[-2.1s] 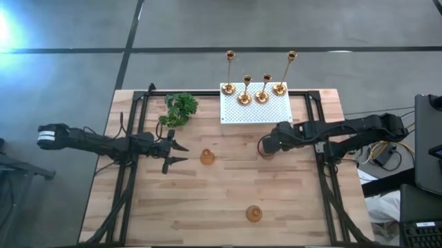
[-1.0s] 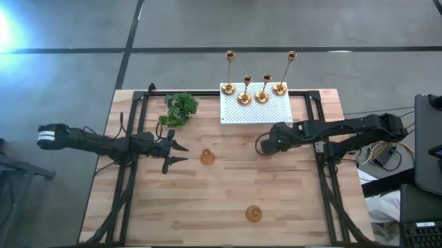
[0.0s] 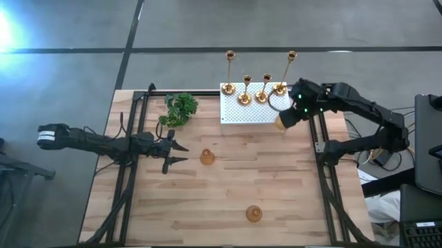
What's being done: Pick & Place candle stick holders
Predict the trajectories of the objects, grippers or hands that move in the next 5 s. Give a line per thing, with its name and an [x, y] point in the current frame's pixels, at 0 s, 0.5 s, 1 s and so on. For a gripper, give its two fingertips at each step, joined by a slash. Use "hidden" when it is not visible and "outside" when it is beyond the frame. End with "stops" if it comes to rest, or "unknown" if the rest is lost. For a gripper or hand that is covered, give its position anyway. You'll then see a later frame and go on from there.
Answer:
amber glass candle holder: [283, 122] [284, 112] [281, 106] [280, 107] stops
robot's right gripper: [288, 118]/[288, 118] [285, 109]/[286, 109] [284, 102]/[285, 101] [282, 104]/[283, 104] [281, 106]/[282, 106] [283, 106]/[284, 105] [282, 106]/[286, 104] [280, 99]/[286, 96] [290, 93]/[295, 90] [283, 124]/[285, 121] [267, 186]/[268, 183]

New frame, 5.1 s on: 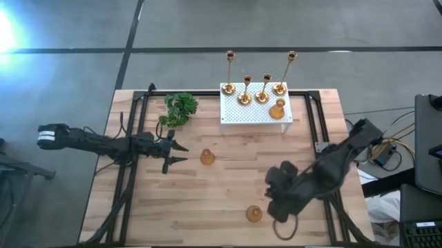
amber glass candle holder: [254, 214] [254, 214] hidden hidden hidden hidden hidden hidden [252, 118] [254, 112] [256, 109]
robot's right gripper: [265, 193]/[266, 191] [259, 211]/[261, 204] [255, 213]/[258, 205] [256, 211]/[258, 205] [256, 213]/[257, 209] [256, 208]/[256, 207] [253, 185]/[254, 185] [254, 140]/[255, 140] [255, 117]/[256, 116] [256, 108]/[257, 108] [257, 106]/[258, 105]

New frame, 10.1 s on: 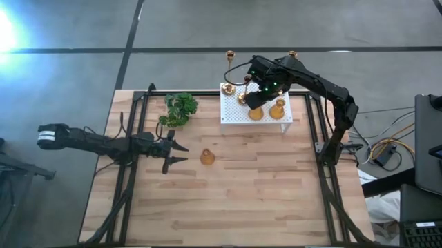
robot's right gripper: [258, 103]/[263, 101] [262, 100]/[268, 97] [269, 101]/[272, 99] [266, 121]/[267, 119] [264, 145]/[264, 145] [261, 155]/[261, 155] [270, 156]/[270, 156] [276, 152]/[276, 152] stops

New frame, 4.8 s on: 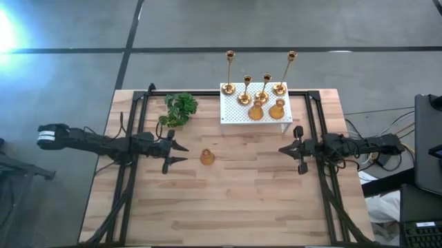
amber glass candle holder: [207, 157] [207, 157] [207, 157] [207, 157] [207, 157] [207, 157] [207, 157] [207, 157] [209, 156] [211, 154] [215, 147]
robot's left gripper: [189, 151]/[188, 159] [189, 151]/[188, 159] [189, 145]/[189, 152] [194, 126]/[195, 130] [195, 136]/[195, 144] [201, 144]/[201, 151] [205, 146]/[206, 153] [206, 146]/[207, 153] [208, 149]/[208, 150] [208, 150]/[208, 151] [212, 143]/[212, 145]

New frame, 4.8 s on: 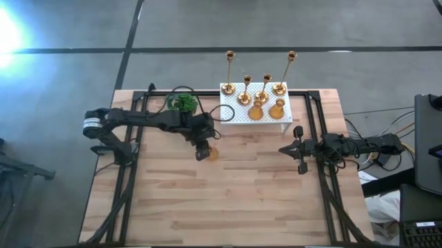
amber glass candle holder: [211, 153] [220, 138] [228, 123] [234, 113] [232, 111] [222, 123] [213, 138] [208, 148] [205, 156] [206, 154] [207, 152]
robot's left gripper: [208, 147]/[209, 148] [214, 131]/[215, 132] [224, 115]/[224, 116] [228, 107]/[228, 109] [231, 102]/[232, 103] [218, 111]/[218, 112] [206, 138]/[206, 139] [203, 147]/[203, 148] [203, 150]/[203, 151] [205, 145]/[205, 149] [207, 139]/[207, 143]

